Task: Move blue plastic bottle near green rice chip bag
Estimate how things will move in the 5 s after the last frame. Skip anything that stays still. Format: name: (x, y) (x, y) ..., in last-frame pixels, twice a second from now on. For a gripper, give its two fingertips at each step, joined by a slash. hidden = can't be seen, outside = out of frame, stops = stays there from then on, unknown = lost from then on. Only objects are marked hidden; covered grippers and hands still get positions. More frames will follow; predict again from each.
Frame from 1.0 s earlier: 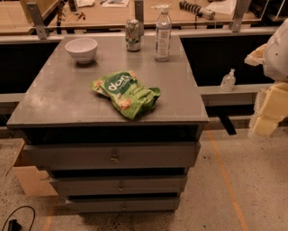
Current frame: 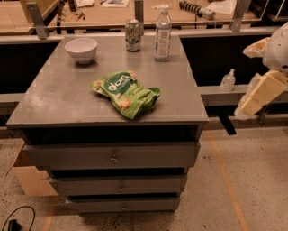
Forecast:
robot gripper with yellow fingers: (238, 115)/(245, 52) (223, 100)/(247, 53) (211, 80)/(244, 44) (208, 77)/(243, 43) (193, 67)/(232, 36) (177, 56)/(219, 32) (167, 51)/(209, 30) (160, 48)/(201, 29) (149, 44)/(190, 28) (146, 39)/(172, 30) (145, 37)/(162, 31)

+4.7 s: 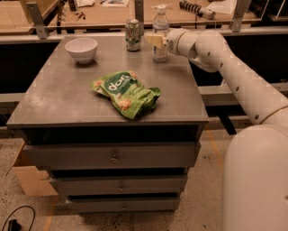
clear plastic water bottle: (160, 36) (157, 36) (157, 37) (158, 38) (156, 40) (152, 44) (149, 50) (146, 51) (144, 53) stops
robot gripper with yellow fingers: (145, 38)/(166, 31) (145, 37)/(161, 31) (147, 38)/(160, 31) (148, 40)/(161, 32) (146, 43)/(160, 34) (142, 46)/(157, 37) (139, 50)/(154, 43) (135, 53)/(151, 45) (132, 58)/(151, 47) (130, 64)/(155, 49) (140, 67)/(178, 48)

